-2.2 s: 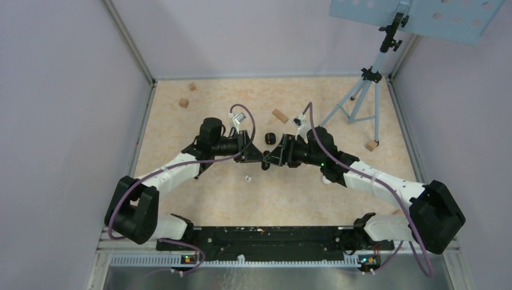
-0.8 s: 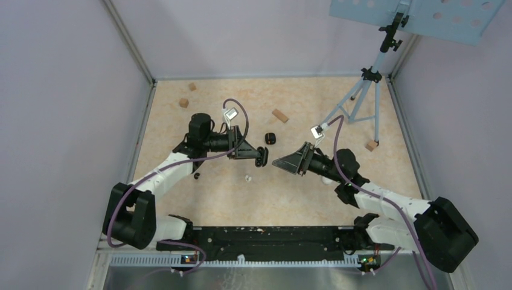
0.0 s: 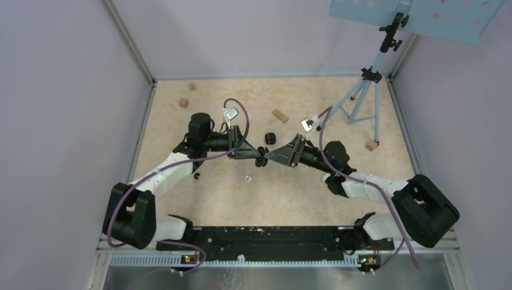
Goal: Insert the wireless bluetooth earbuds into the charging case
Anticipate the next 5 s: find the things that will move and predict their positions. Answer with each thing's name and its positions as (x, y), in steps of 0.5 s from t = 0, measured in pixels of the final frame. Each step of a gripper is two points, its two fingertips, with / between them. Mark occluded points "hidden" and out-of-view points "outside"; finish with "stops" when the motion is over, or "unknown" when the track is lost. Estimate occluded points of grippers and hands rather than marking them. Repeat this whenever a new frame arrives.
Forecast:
black earbud charging case: (262, 157) (262, 157) (263, 158) (264, 159) (266, 161) (267, 163) (268, 166) stops
robot's left gripper: (259, 155)/(260, 154) (259, 155)/(260, 154) (259, 155)/(260, 154) (248, 151)/(253, 148) (207, 149)/(220, 144) (187, 179)/(200, 172) (211, 176)/(224, 170) (200, 170)/(212, 164) (186, 178)/(195, 171) (189, 182)/(198, 176) (192, 178)/(200, 173)
robot's right gripper: (265, 154)/(267, 154) (264, 154)/(264, 155) (263, 154)/(264, 154) (266, 156)/(266, 156) (271, 160)/(272, 160) (270, 162)/(271, 162) (270, 162)/(271, 163) (270, 162)/(271, 162) (270, 164)/(271, 165) stops

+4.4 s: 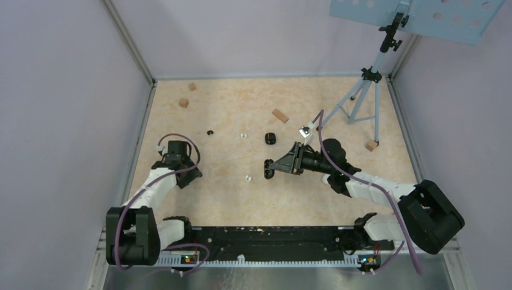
black earbud: hidden hidden hidden (202, 171) (202, 171) (202, 171) (203, 170) (205, 168) (207, 165) (226, 154) (250, 168)
robot's left gripper: (189, 182)/(197, 176) (191, 179)/(199, 174) (197, 171)/(201, 168) (198, 170)/(203, 166) (193, 172)/(198, 169) (194, 176)/(199, 173) (196, 173)/(200, 170) (203, 168)/(206, 166) (204, 167)/(204, 167) (227, 154)/(227, 154) (250, 168)/(250, 168)

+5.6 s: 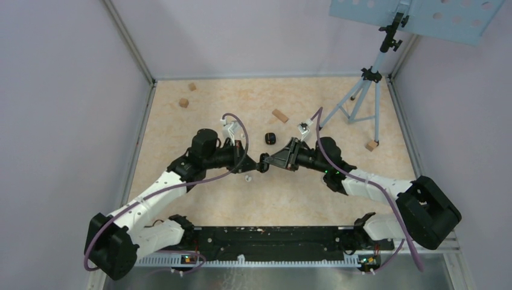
black earbud charging case: (263, 163) (264, 162) (264, 160) (264, 160) (263, 161) (262, 161) (261, 160) (262, 159) (262, 159) (266, 160) (279, 168)
black earbud: (259, 167) hidden hidden hidden hidden hidden hidden (254, 162) (253, 163) stops
robot's left gripper: (259, 166)/(259, 166) (261, 165)/(261, 165) (262, 164)/(262, 164) (262, 162)/(262, 162) (260, 159)/(263, 160) (261, 159)/(261, 159) (259, 158)/(259, 158) (255, 157)/(255, 157) (252, 157)/(252, 157) (252, 155)/(252, 155) (250, 159)/(250, 159)
robot's right gripper: (265, 160)/(267, 161) (265, 159)/(266, 159) (265, 157)/(266, 158) (265, 155)/(266, 157) (264, 156)/(265, 157) (264, 158)/(265, 159) (263, 157)/(264, 158) (263, 156)/(264, 157) (264, 155)/(265, 157) (265, 157)/(267, 158) (282, 166)/(283, 168)

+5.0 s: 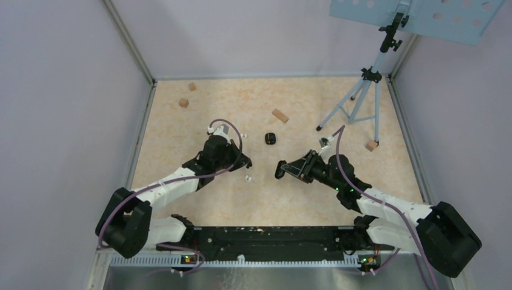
black earbud charging case: (280, 169) (283, 173) (283, 173) (283, 173) (283, 174) (282, 174) (282, 173) (282, 173) (275, 168) (270, 164) (270, 164)
black earbud: (249, 165) (242, 166) (237, 169) (237, 169) (237, 169) (237, 169) (238, 169) (238, 169) (251, 163) (261, 160) (264, 163)
robot's left gripper: (250, 159)/(250, 159) (243, 160)/(243, 160) (238, 163)/(241, 160) (235, 163)/(238, 161) (226, 169)/(230, 168) (231, 169)/(234, 168) (237, 168)/(238, 167) (239, 167)/(239, 167) (248, 151)/(248, 151) (261, 159)/(261, 159) (264, 164)/(264, 164)
robot's right gripper: (282, 166)/(284, 168) (285, 170)/(287, 171) (285, 170)/(287, 171) (285, 170)/(287, 171) (284, 170)/(286, 172) (284, 170)/(286, 171) (284, 170)/(286, 172) (284, 170)/(286, 171) (276, 168)/(278, 169) (273, 160)/(274, 162) (273, 160)/(274, 162)

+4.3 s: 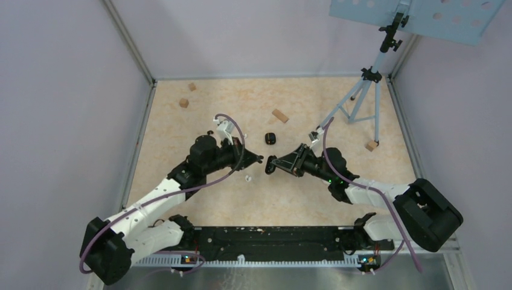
robot's left gripper: (259, 156)/(259, 156) (264, 164)/(264, 164) (265, 164)/(265, 164) (267, 165)/(267, 165) (267, 167)/(267, 167) (265, 167)/(270, 167) (252, 154)/(260, 154) (204, 134)/(211, 131) (204, 121)/(209, 118) (203, 130)/(207, 129) (204, 134)/(208, 133)

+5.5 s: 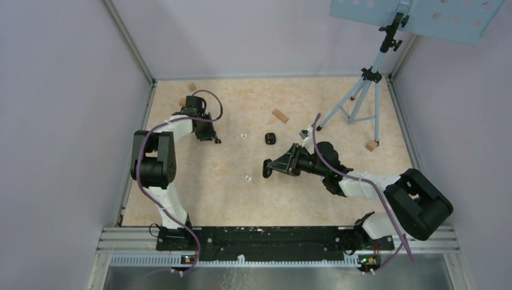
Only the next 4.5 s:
black earbud: (218, 141) (223, 150) (231, 156) (232, 157) hidden hidden hidden hidden hidden (234, 152)
robot's left gripper: (213, 139)/(217, 138) (222, 149)/(226, 148) (225, 151)/(231, 151) (233, 156)/(237, 156) (231, 158)/(236, 159) (231, 158)/(236, 159) (227, 152)/(236, 152) (228, 168)/(234, 165) (226, 161)/(232, 156) (234, 153)/(238, 149)

